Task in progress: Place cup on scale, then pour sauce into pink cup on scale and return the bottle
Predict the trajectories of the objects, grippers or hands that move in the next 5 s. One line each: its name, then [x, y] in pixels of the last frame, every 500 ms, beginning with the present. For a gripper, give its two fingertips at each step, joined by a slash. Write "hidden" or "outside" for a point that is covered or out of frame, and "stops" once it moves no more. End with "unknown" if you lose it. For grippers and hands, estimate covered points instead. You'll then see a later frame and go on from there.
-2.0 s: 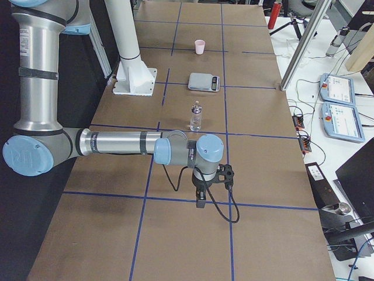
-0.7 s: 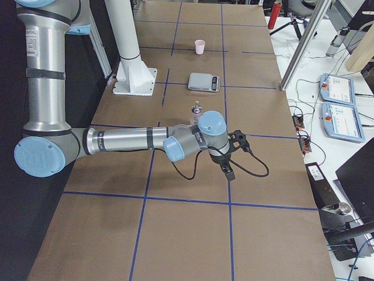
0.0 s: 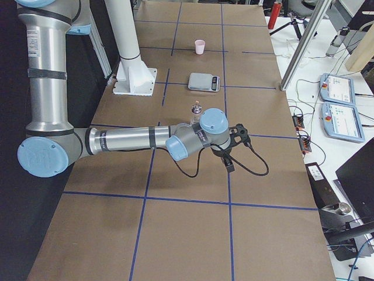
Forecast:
pink cup: [200, 47] [200, 47] [200, 47] [200, 47] [200, 48] [201, 51] [202, 54] [203, 65] [203, 74] stops
robot's left gripper: outside [222, 9]/[217, 12] [208, 28]/[206, 32] [200, 39]/[199, 42] [199, 41]/[199, 43] [200, 43]/[200, 43] [203, 47]/[203, 48] [206, 62]/[206, 63] [204, 68]/[204, 68] [203, 68]/[203, 69] [201, 59]/[200, 63]

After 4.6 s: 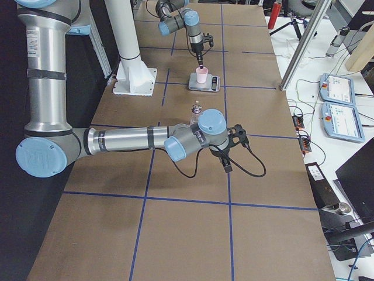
robot's left gripper: [202, 67]/[203, 69] [201, 52]/[199, 57] [214, 22]/[210, 29] outside outside outside stops
robot's right gripper: [220, 150]/[228, 168] [221, 147]/[228, 165] [216, 121]/[220, 139] [205, 95]/[206, 112] [191, 88]/[191, 103] [181, 97]/[182, 110] [181, 109]/[182, 121] [184, 111]/[186, 123] [192, 111]/[195, 122] [198, 112]/[201, 122] [200, 112]/[203, 123]

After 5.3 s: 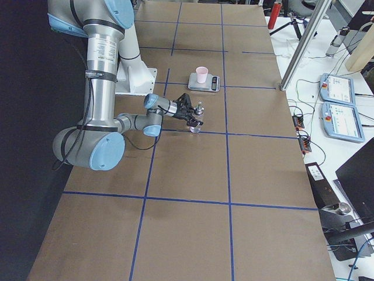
clear glass sauce bottle: [197, 118] [201, 116] [205, 113] [211, 108] [215, 99] [214, 88] [214, 79] [214, 75] [213, 71] stops
robot's right gripper: [201, 115]/[203, 124] [202, 115]/[204, 123] [207, 111]/[210, 118] [215, 107]/[219, 111] [220, 88]/[224, 87] [216, 80]/[219, 74] [217, 81]/[220, 73] [218, 79]/[221, 69] [217, 76]/[219, 66] stops

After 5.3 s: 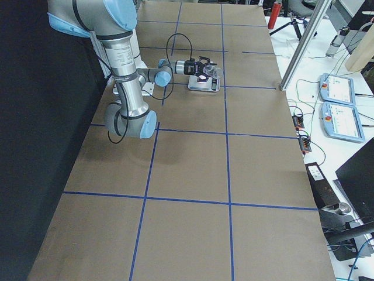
clear glass sauce bottle: [212, 71] [212, 71] [212, 70] [212, 70] [213, 70] [214, 70] [213, 71] [212, 74] [213, 85] [213, 95] [212, 104]
robot's right gripper: [216, 77]/[218, 66] [216, 76]/[218, 65] [216, 76]/[218, 65] [217, 76]/[218, 65] [217, 75]/[218, 65] [217, 75]/[218, 64] [216, 74]/[218, 66] [215, 71]/[218, 71] [214, 70]/[217, 74] [215, 90]/[217, 96] [217, 108]/[219, 116]

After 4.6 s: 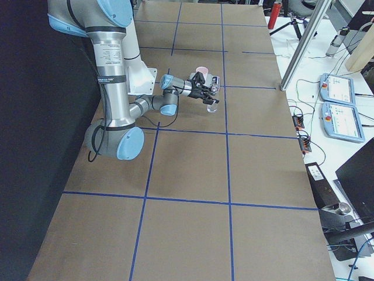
clear glass sauce bottle: [213, 98] [212, 107] [211, 115] [209, 115] [207, 116] [206, 116] stops
robot's right gripper: [216, 95]/[219, 102] [216, 110]/[218, 118] [215, 113]/[216, 121] [212, 113]/[213, 121] [211, 114]/[212, 122] [211, 114]/[212, 122] [209, 112]/[210, 122] [205, 112]/[207, 123] [198, 115]/[200, 126] [191, 125]/[194, 136] [199, 144]/[205, 156]

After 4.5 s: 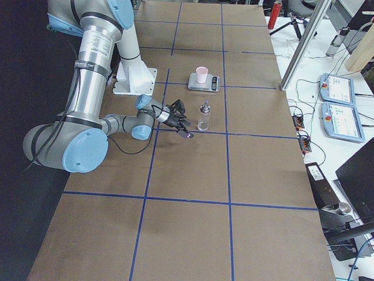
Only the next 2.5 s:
robot's right gripper: [191, 125]/[194, 136] [199, 144]/[205, 156] [208, 160]/[213, 177] [201, 172]/[205, 191] [188, 183]/[188, 203] [188, 184]/[187, 205]

